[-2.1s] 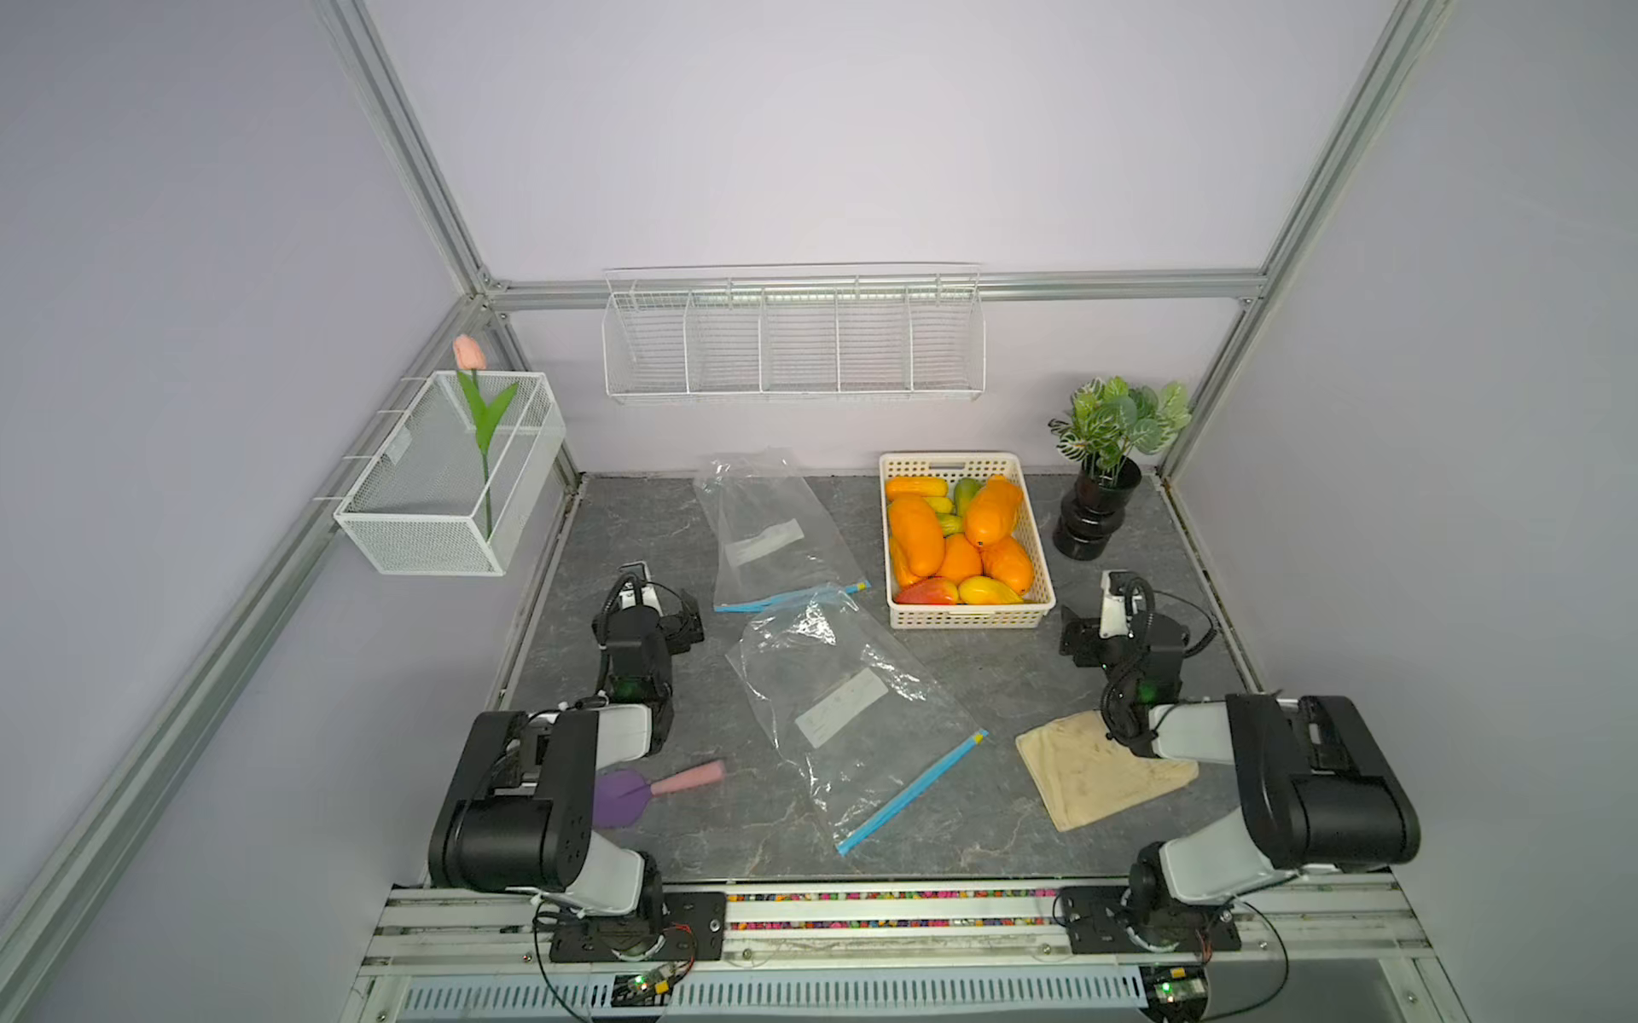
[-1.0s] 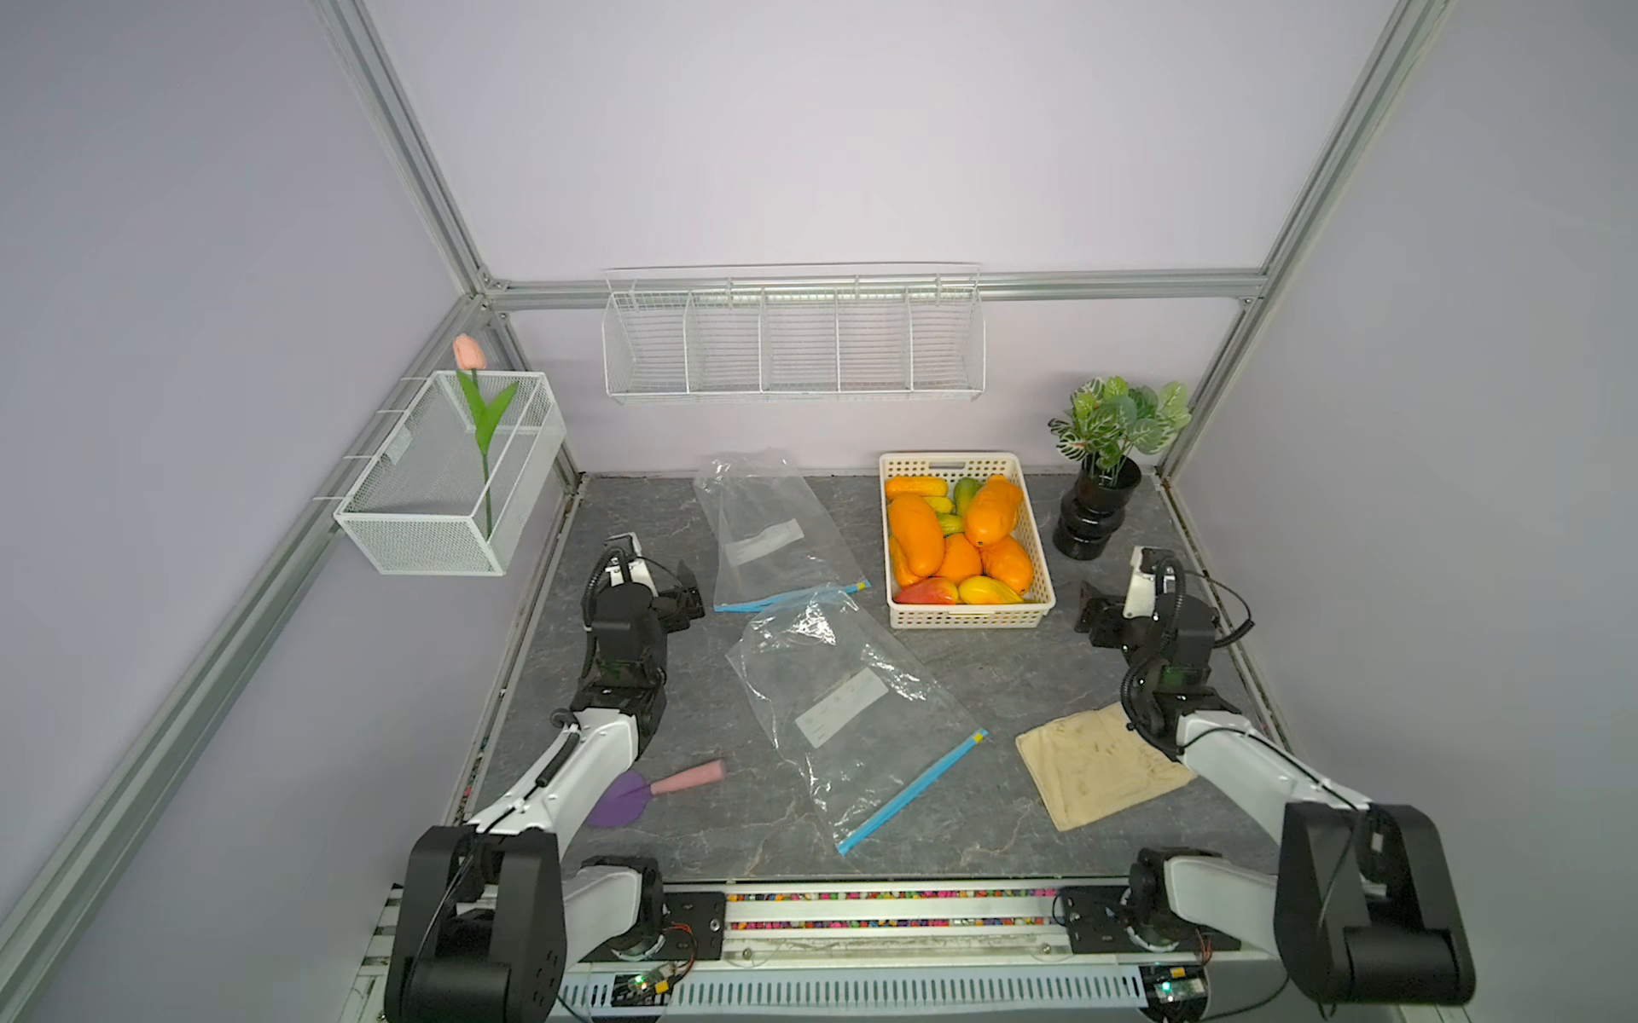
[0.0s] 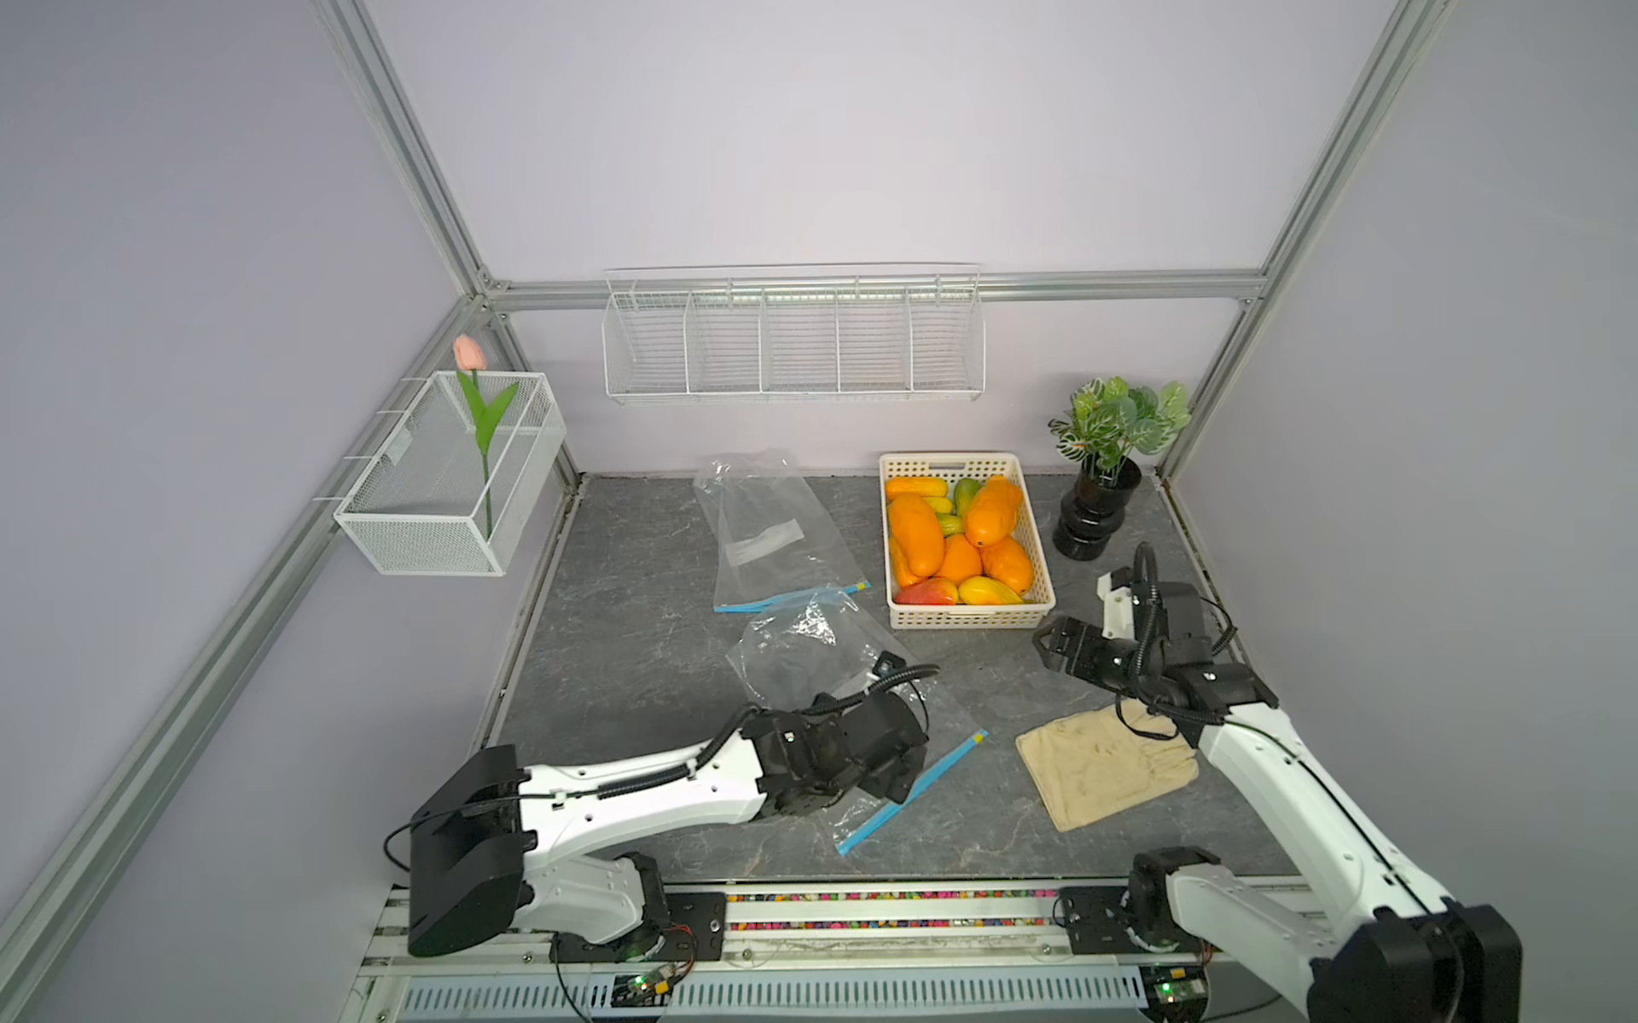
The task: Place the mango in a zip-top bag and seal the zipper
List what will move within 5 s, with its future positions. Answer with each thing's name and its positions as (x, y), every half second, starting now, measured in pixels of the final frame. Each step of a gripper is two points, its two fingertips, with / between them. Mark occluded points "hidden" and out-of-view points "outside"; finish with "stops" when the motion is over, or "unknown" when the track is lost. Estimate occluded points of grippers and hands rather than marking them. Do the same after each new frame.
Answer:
clear zip-top bag with blue zipper: (847, 714) (847, 714) (835, 693) (820, 667) (819, 661) (819, 657) (825, 651) (842, 639) (852, 632) (850, 629) (835, 617)
large orange mango: (916, 535) (916, 535) (916, 535) (916, 535) (916, 535) (916, 535) (932, 529) (980, 514) (926, 560) (934, 565) (905, 565)
robot's left gripper: (844, 714)/(909, 749) (872, 748)/(925, 797) (888, 749)/(903, 762) (874, 685)/(875, 686) (850, 652)/(851, 652) (837, 624)/(839, 624) (844, 620)/(845, 620) (869, 600)/(870, 599) (884, 587)/(885, 587) (877, 568)/(878, 568) (869, 556)/(870, 556)
robot's right gripper: (1038, 635)/(1086, 653) (1051, 648)/(1099, 670) (1048, 649)/(1094, 671) (1007, 605)/(1050, 625) (918, 514)/(964, 522) (899, 531)/(944, 530) (906, 535)/(942, 534) (955, 519)/(990, 527) (903, 559)/(934, 564) (911, 561)/(946, 567) (880, 561)/(925, 557)

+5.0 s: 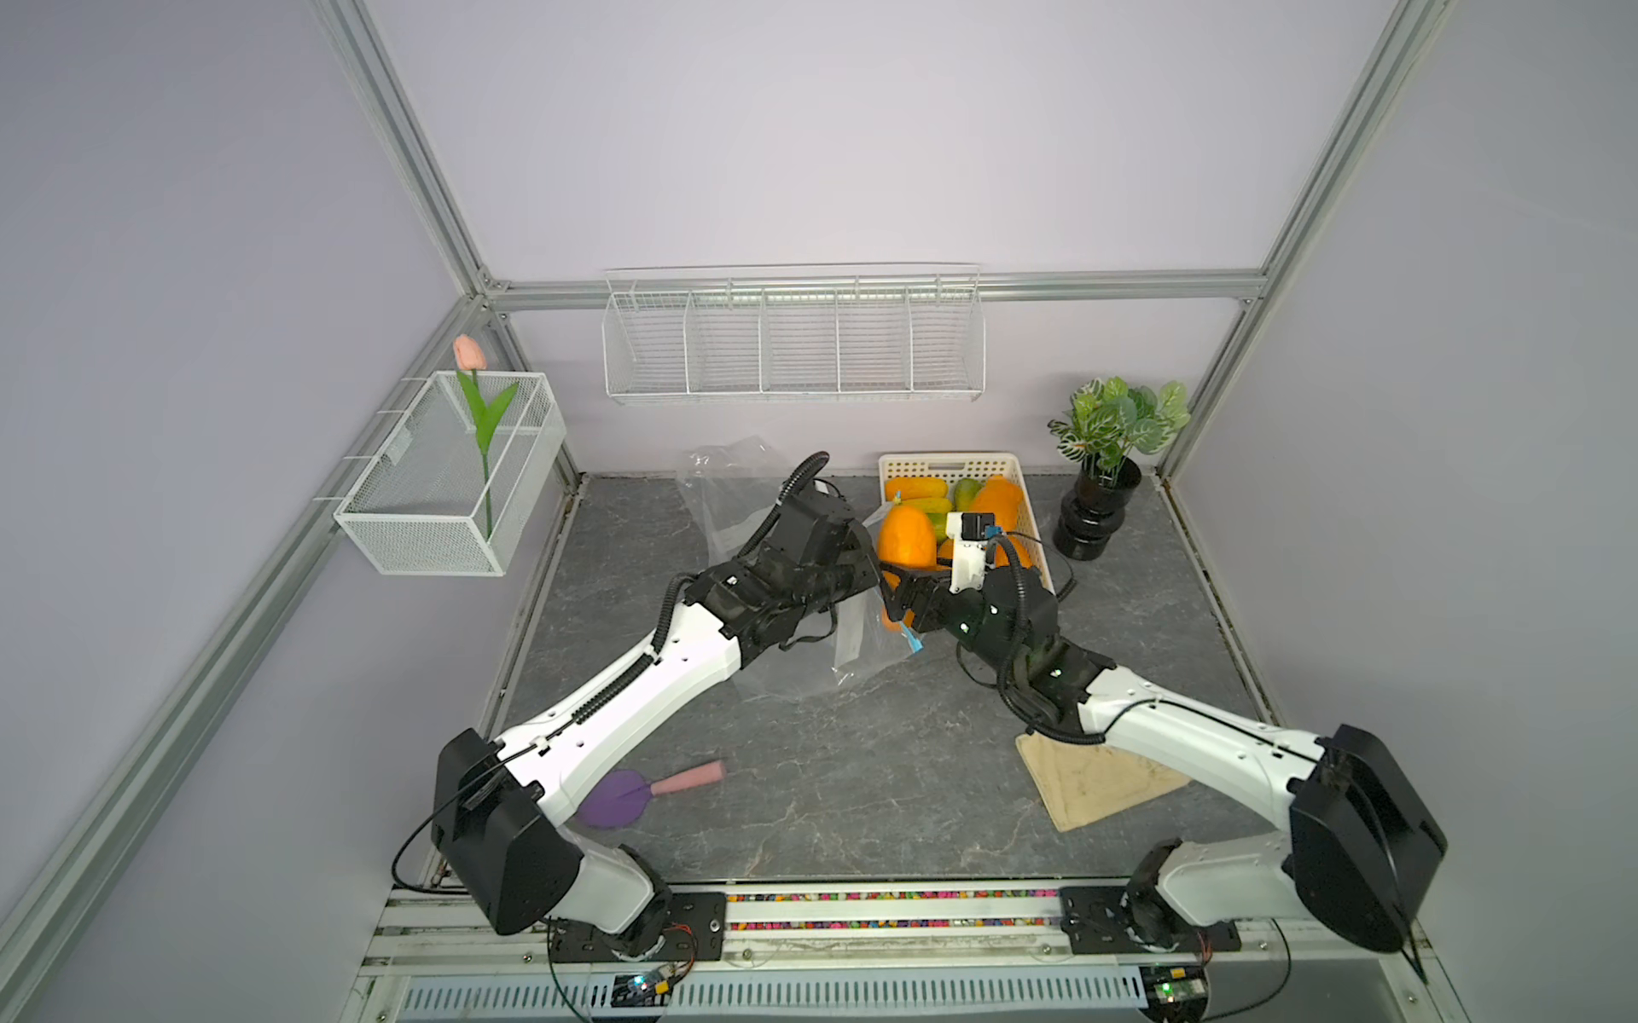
large orange mango: (904, 565) (791, 652) (782, 654) (786, 660) (789, 661) (791, 657) (790, 658) (785, 663) stops
large orange mango: (993, 511) (993, 511) (993, 511) (993, 511) (991, 513) (969, 536) (900, 604) (890, 610) (899, 634) (904, 708) (906, 796)
robot's left gripper: (869, 556)/(870, 555) (852, 548)/(853, 547) (837, 555)/(838, 554) (842, 581)/(843, 580) (840, 585)/(841, 585) (846, 572)/(847, 571) (843, 574)/(844, 573) (853, 599)/(854, 599) (861, 603)/(862, 603) (865, 591)/(866, 591) (841, 592)/(842, 592)
robot's right gripper: (878, 562)/(924, 558) (887, 560)/(937, 556) (966, 507)/(1015, 526) (970, 509)/(1017, 528) (975, 525)/(1016, 537) (944, 580)/(978, 568) (892, 653)/(918, 638) (878, 634)/(912, 632) (870, 614)/(918, 614) (888, 620)/(939, 618) (937, 773)/(990, 761)

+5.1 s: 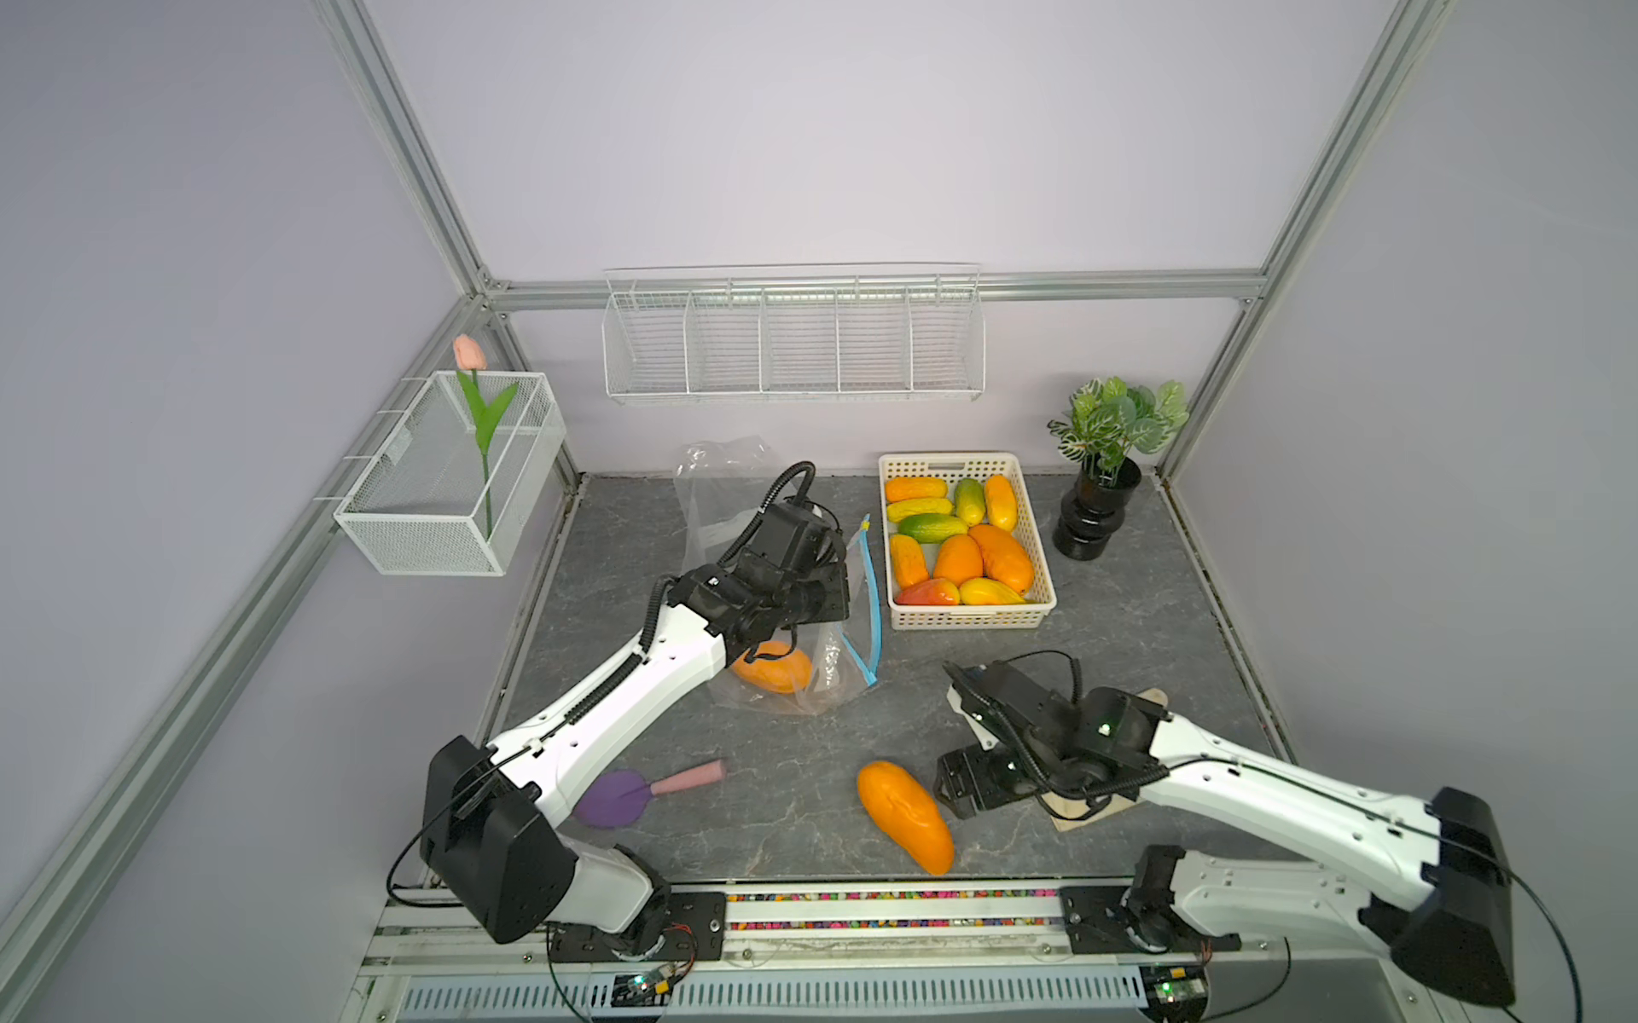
large orange mango: (906, 813) (929, 803) (929, 806) (932, 806) (912, 704) (875, 562) (846, 545) (844, 553) (833, 565) (813, 593) (776, 641)
robot's left gripper: (836, 590)/(837, 590) (800, 606)/(801, 606) (788, 614)/(789, 614) (775, 621)/(776, 621) (778, 621)/(779, 621) (807, 571)/(809, 571) (794, 562)/(795, 562) (792, 562)/(793, 562) (791, 558)/(792, 558) stops
robot's right gripper: (931, 789)/(985, 772) (895, 798)/(943, 760) (888, 795)/(935, 758) (877, 783)/(928, 750) (892, 718)/(930, 701) (860, 535)/(896, 519) (831, 526)/(870, 512) (831, 534)/(875, 519) (821, 556)/(862, 541) (799, 552)/(843, 537) (822, 554)/(877, 532)

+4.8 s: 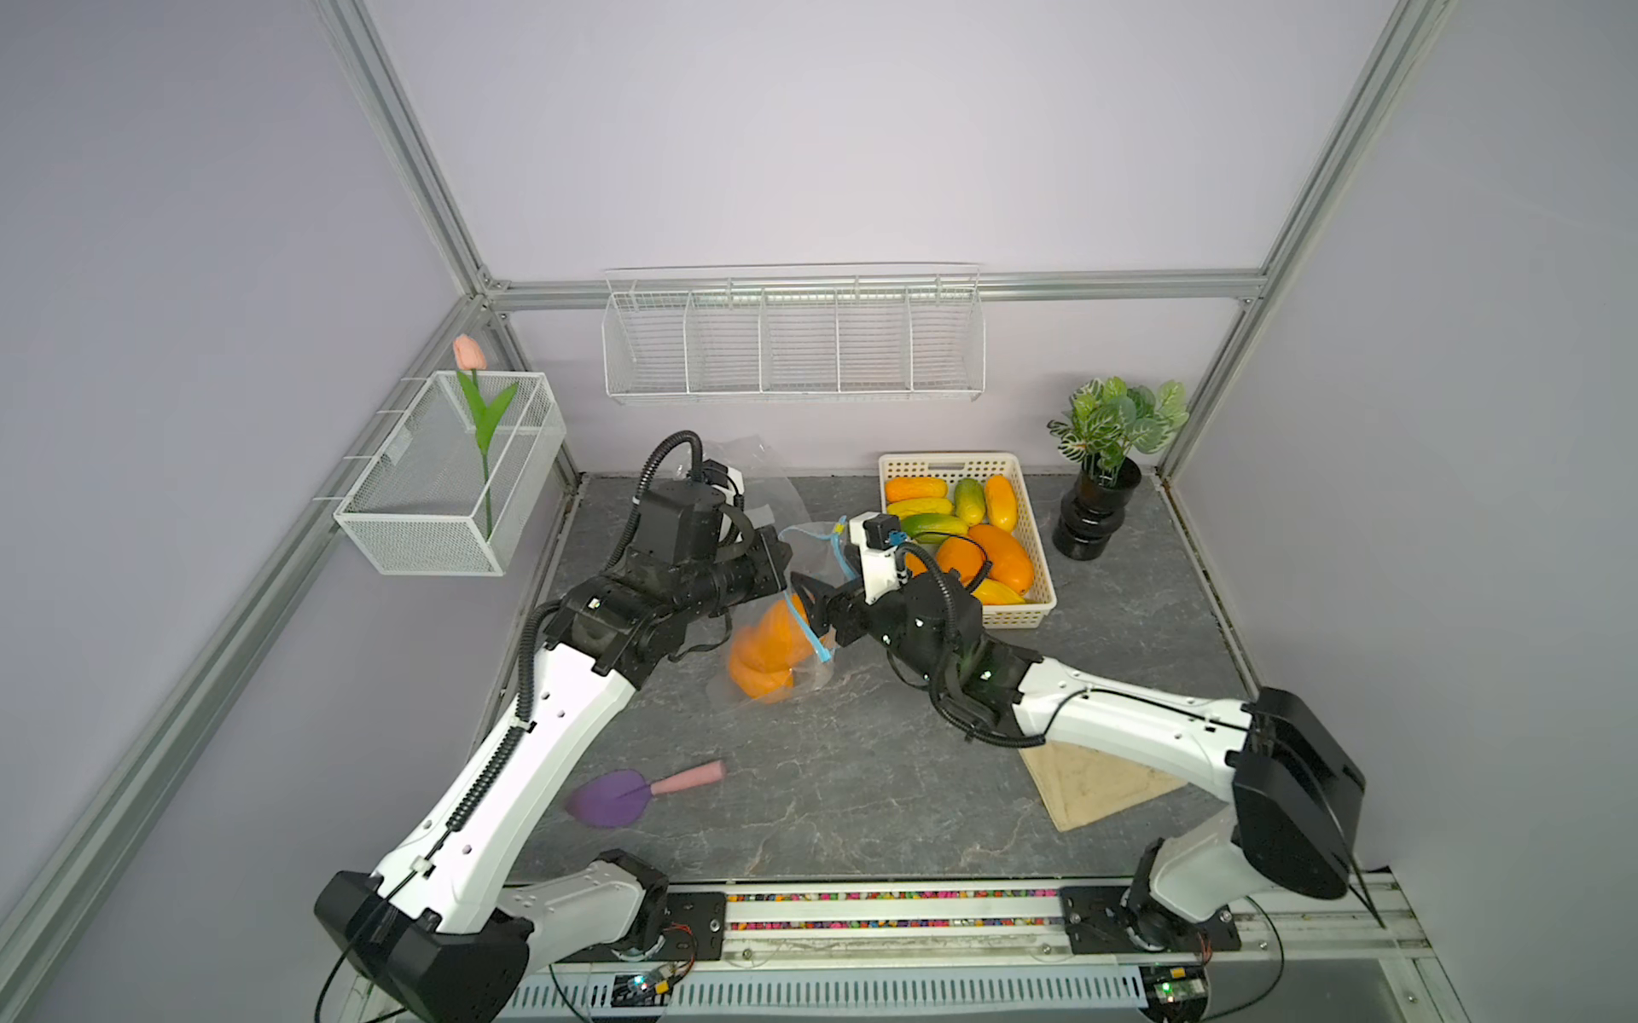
large orange mango: (760, 668) (755, 668) (755, 668) (755, 668) (756, 668) (757, 668) (765, 670) (765, 668) (781, 655) (793, 657) (800, 657)
small yellow mango: (988, 591) hidden (988, 591) (988, 591) (943, 578) (887, 561) (819, 586) (783, 634) (786, 616) (801, 614) (827, 618)
robot's right gripper: (795, 572)/(846, 550) (929, 522)/(986, 522) (944, 574)/(1002, 575) (961, 581)/(1017, 579) (984, 574)/(1012, 572) (944, 514)/(970, 511) (810, 569)/(841, 561) (870, 532)/(921, 523) (918, 603)/(976, 601) (922, 592)/(978, 592) (912, 590)/(964, 593)

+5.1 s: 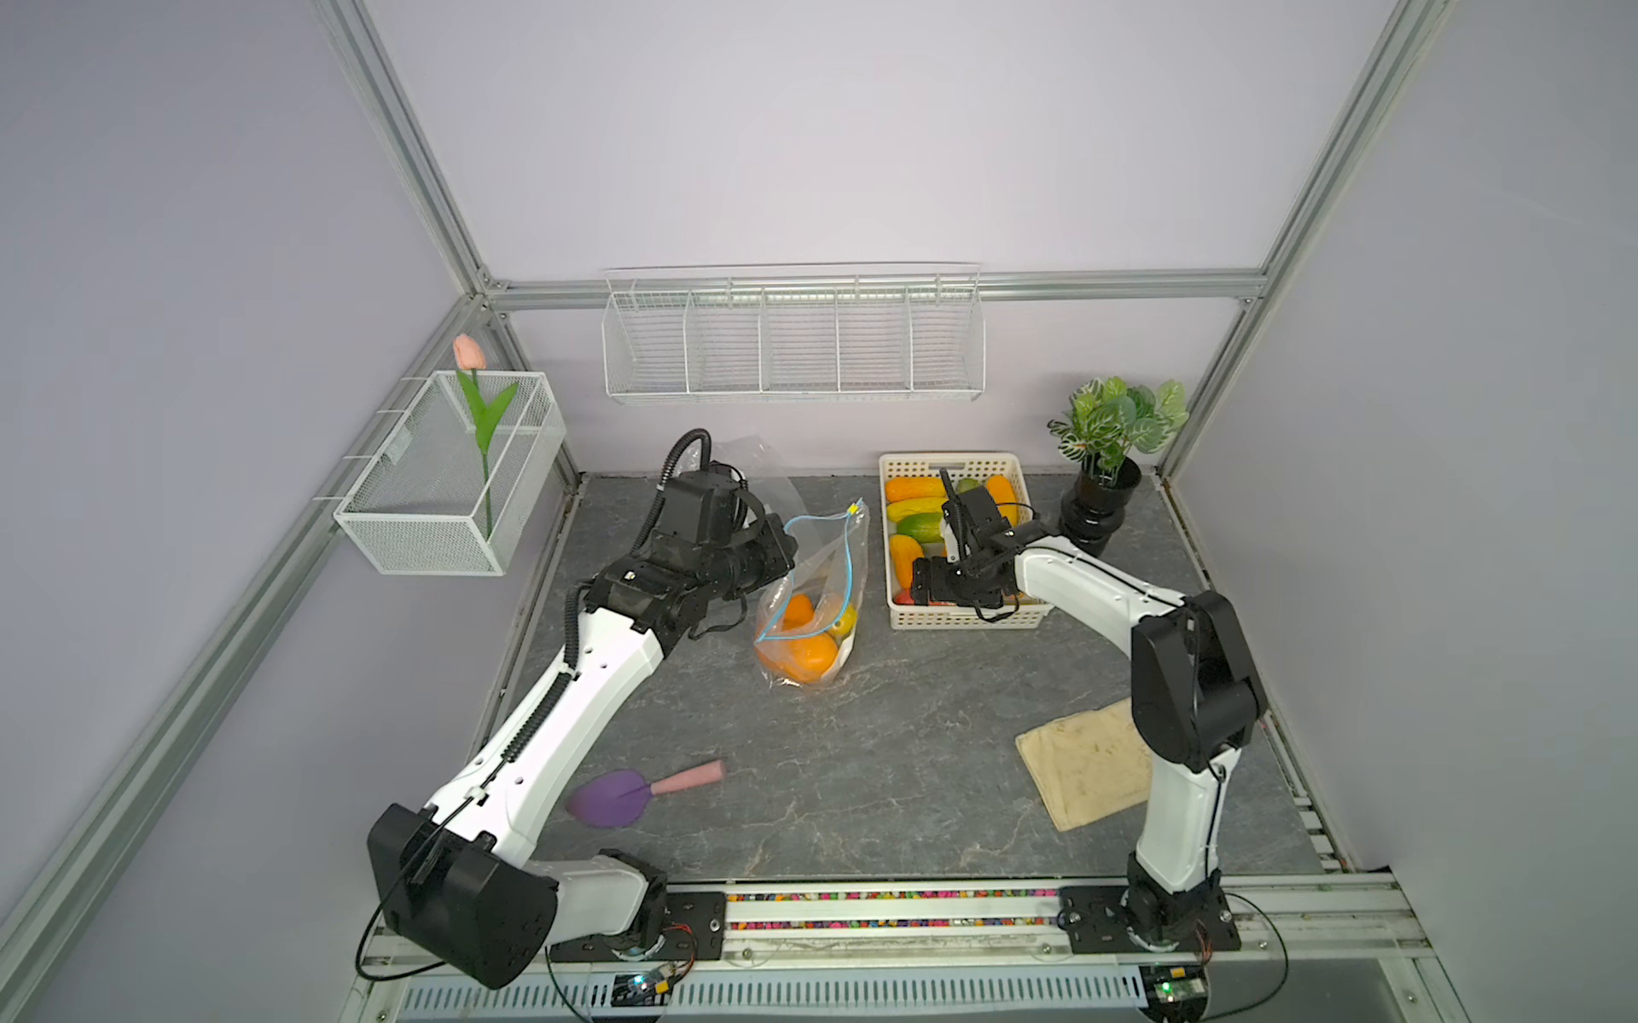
red mango: (929, 593) (919, 596) (942, 545) (914, 538) (851, 579) (796, 612) stops
yellow-orange mango: (909, 558) (906, 560) (909, 565) (911, 568) hidden (911, 568) (911, 568) (911, 568) (913, 569) (903, 537) (877, 496)
robot's left gripper: (793, 546)/(794, 545) (788, 545)/(789, 544) (802, 547)/(803, 546) (822, 543)/(823, 542) (824, 536)/(825, 535) (819, 542)/(820, 541) (795, 540)/(796, 539) (790, 549)/(791, 548) (760, 557)/(761, 557) (785, 554)/(786, 554) (795, 540)/(795, 539)
robot's right gripper: (911, 590)/(961, 592) (921, 587)/(945, 590) (954, 535)/(978, 537) (927, 549)/(950, 546) (871, 543)/(900, 541) (930, 523)/(991, 522) (904, 566)/(952, 565) (889, 556)/(932, 554) (892, 568)/(923, 564) (913, 528)/(937, 526) (855, 521)/(877, 510)

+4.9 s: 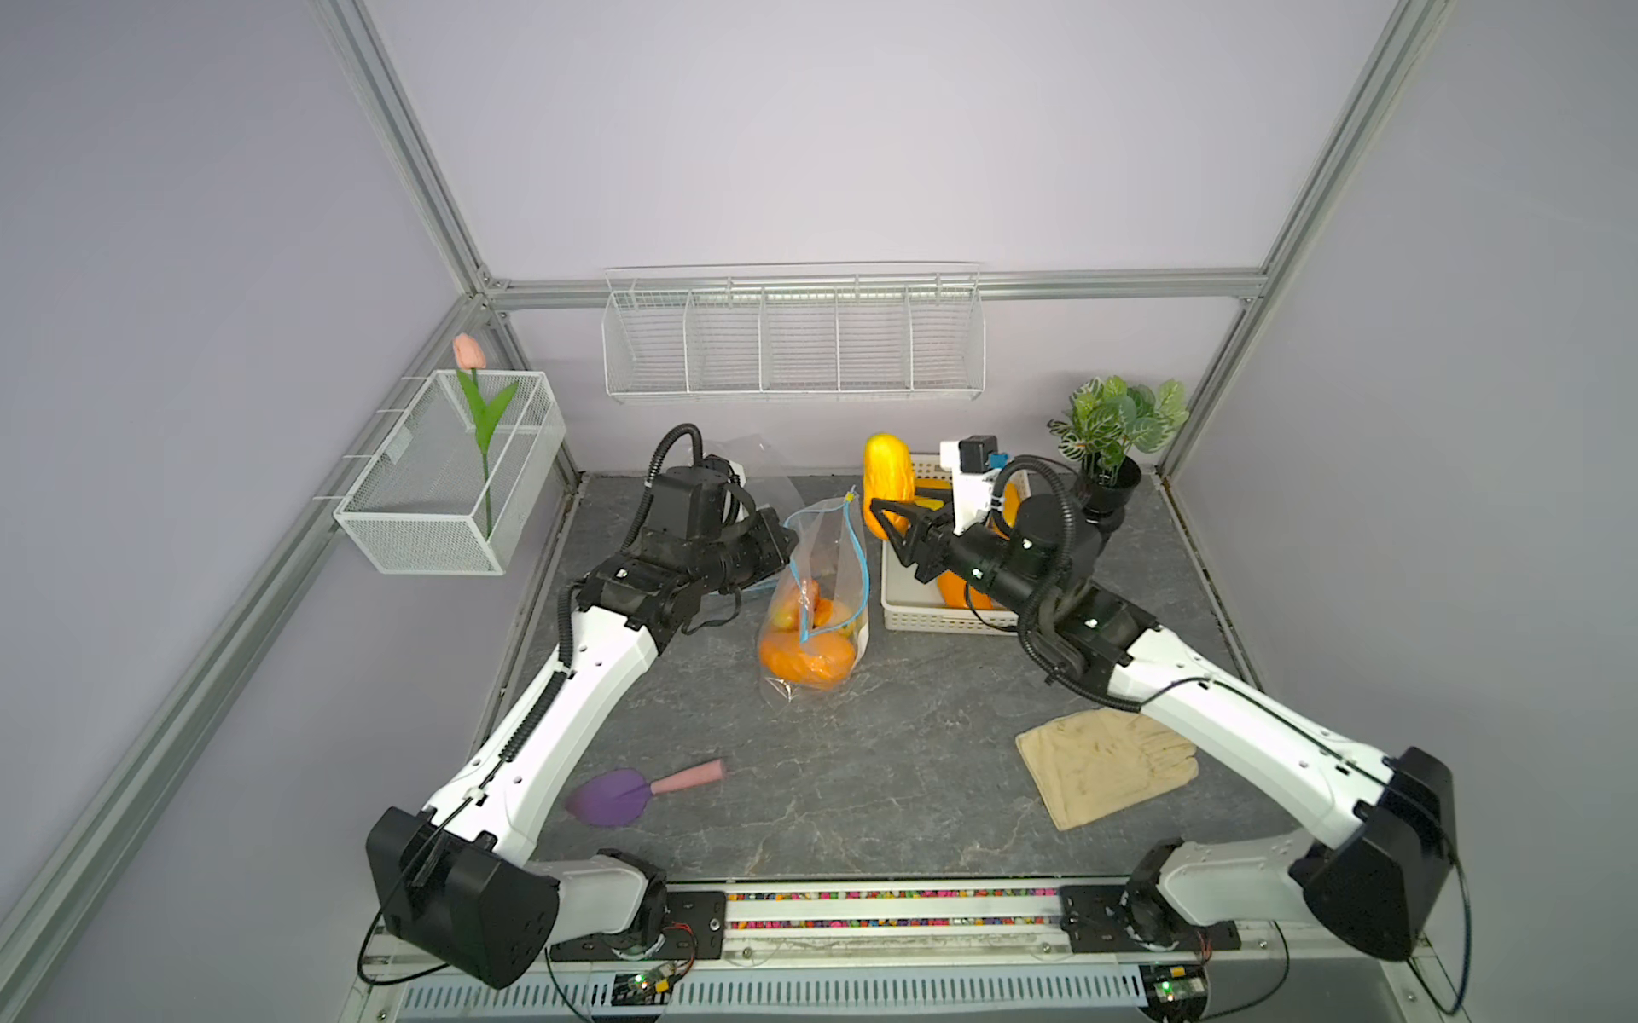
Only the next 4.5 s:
yellow-orange mango: (888, 486) (832, 535) (822, 596) (820, 597) stops
robot's left gripper: (794, 540)/(795, 540) (794, 536)/(795, 536) (783, 535)/(784, 534) (777, 540)/(778, 540) (773, 546)/(774, 546) (770, 547)/(771, 547) (765, 548)/(766, 547) (762, 547)/(763, 546) stops
robot's right gripper: (880, 500)/(902, 491) (818, 545)/(845, 532) (844, 538)/(893, 523) (909, 506)/(950, 525) (898, 514)/(931, 545) (910, 512)/(936, 546) (908, 518)/(924, 537) (917, 510)/(941, 529) (899, 502)/(946, 491) (915, 536)/(955, 512)

